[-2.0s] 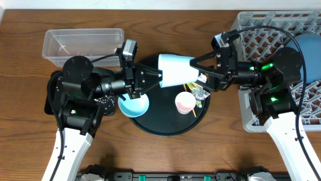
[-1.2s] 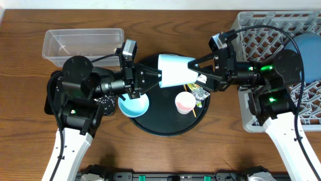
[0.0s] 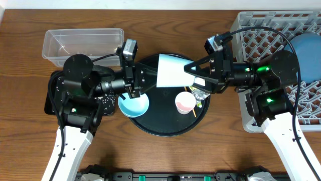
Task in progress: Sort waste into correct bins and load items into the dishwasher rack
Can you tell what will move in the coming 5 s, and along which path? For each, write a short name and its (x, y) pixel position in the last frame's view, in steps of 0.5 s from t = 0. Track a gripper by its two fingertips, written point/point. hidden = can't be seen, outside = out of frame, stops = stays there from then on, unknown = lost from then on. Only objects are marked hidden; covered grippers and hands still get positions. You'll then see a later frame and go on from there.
light blue cup: (176, 71) (179, 68) (196, 56) (205, 51) (211, 49) (268, 42) hidden hidden hidden hidden hidden
left gripper: (164, 72)/(164, 79) (169, 75)/(168, 83) (169, 75)/(168, 84) (170, 76)/(168, 84) (170, 78)/(168, 87) (169, 85)/(167, 93) (168, 96)/(165, 104) (164, 103)/(160, 108) (161, 106)/(157, 110) stops
right gripper: (184, 68)/(192, 84) (188, 65)/(195, 82) (206, 54)/(211, 70) (214, 50)/(219, 66) (217, 49)/(223, 64) (269, 43)/(274, 55) outside outside outside outside outside

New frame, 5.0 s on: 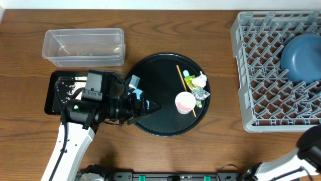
pink cup: (185, 103) (185, 103) (185, 103) (185, 103) (176, 96) (165, 87) (153, 79) (161, 82) (167, 79) (174, 77) (178, 76)
left gripper: (162, 106)/(159, 110) (158, 107)/(154, 111) (169, 102)/(168, 110) (181, 97)/(182, 108) (173, 92)/(174, 101) (161, 87)/(160, 93) (144, 82)/(145, 89) (151, 85)/(151, 92) (158, 83)/(158, 88) (165, 80)/(165, 87) (169, 79)/(169, 86)
right gripper: outside (242, 42)/(246, 50) (235, 45)/(234, 58) (228, 47)/(223, 65) (219, 56)/(220, 73) (210, 67)/(218, 81) (205, 70)/(206, 86) (196, 67)/(193, 85) (191, 65)/(190, 83) (189, 64)/(188, 85) (189, 60)/(199, 78)

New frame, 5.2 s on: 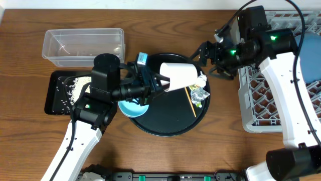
pink cup: (179, 76) (180, 69) (176, 62) (170, 55) (170, 55) (170, 54) (169, 54) (167, 54) (167, 55) (166, 55) (165, 54)
left gripper: (170, 79)/(170, 85) (168, 69)/(169, 78) (164, 63)/(165, 72) (159, 58)/(160, 67) (159, 58)/(161, 66) (159, 58)/(161, 66) (159, 57)/(160, 65) (157, 57)/(159, 65) (158, 57)/(160, 67) (160, 56)/(163, 67) (163, 54)/(167, 67)
right gripper: (190, 58)/(206, 73) (206, 15)/(212, 30) (195, 21)/(202, 39) (178, 40)/(187, 61) (174, 42)/(186, 62) (171, 44)/(184, 62) (169, 46)/(183, 62) (169, 47)/(181, 62) (169, 47)/(181, 62) (169, 47)/(181, 61) (169, 46)/(181, 59)

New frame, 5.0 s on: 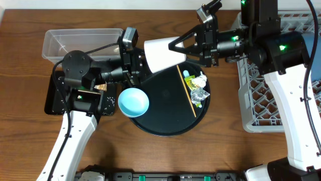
pink cup: (165, 54) (165, 53) (168, 51) (179, 48) (211, 45) (262, 56) (309, 70) (316, 82) (315, 89) (313, 96) (307, 103)
left gripper: (163, 54)/(167, 67) (164, 52)/(168, 68) (164, 52)/(167, 66) (164, 53)/(167, 65) (167, 65)/(166, 76) (167, 76)/(165, 85) (167, 84)/(163, 92) (166, 90)/(161, 98) stops
right gripper: (169, 46)/(181, 59) (169, 45)/(181, 58) (171, 43)/(183, 55) (180, 42)/(192, 53) (211, 40)/(224, 52) (263, 50)/(274, 62) (311, 63)/(319, 74) (316, 68)/(320, 82) (316, 73)/(320, 87) (313, 76)/(320, 90) (307, 72)/(318, 85)

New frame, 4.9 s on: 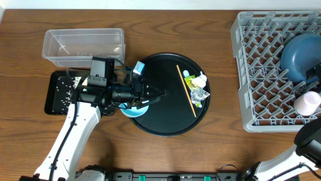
left gripper: (165, 93)/(160, 100) (167, 91)/(159, 101) (160, 97)/(161, 108) (148, 100)/(153, 112) (133, 100)/(138, 113) (131, 98)/(138, 109) (133, 98)/(141, 108) (134, 99)/(139, 107) (135, 101)/(138, 107) stops
right gripper: (307, 74)/(318, 89) (305, 67)/(317, 70) (285, 80)/(292, 91) (277, 85)/(281, 100) stops

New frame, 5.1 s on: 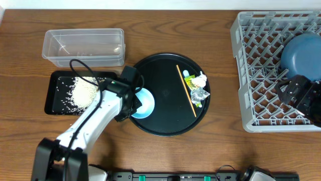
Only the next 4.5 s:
small light blue bowl: (139, 103) (151, 105) (164, 107) (170, 108) (175, 107) (183, 105) (187, 107) (191, 112) (193, 112) (194, 110)
left gripper: (136, 103)/(139, 107) (145, 105)/(148, 110) (154, 107)/(156, 112) (159, 108)/(161, 114) (162, 107)/(164, 113) (168, 108)/(169, 113) (172, 111)/(174, 116) (176, 116)/(178, 120) (177, 115)/(180, 120) (176, 110)/(180, 117)
right gripper: (276, 85)/(281, 99) (276, 85)/(281, 99) (276, 85)/(281, 99) (277, 84)/(281, 98) (267, 84)/(271, 97) (235, 91)/(237, 98) (207, 98)/(207, 103) (202, 101)/(201, 107) (202, 102)/(201, 109) (205, 103)/(205, 110)

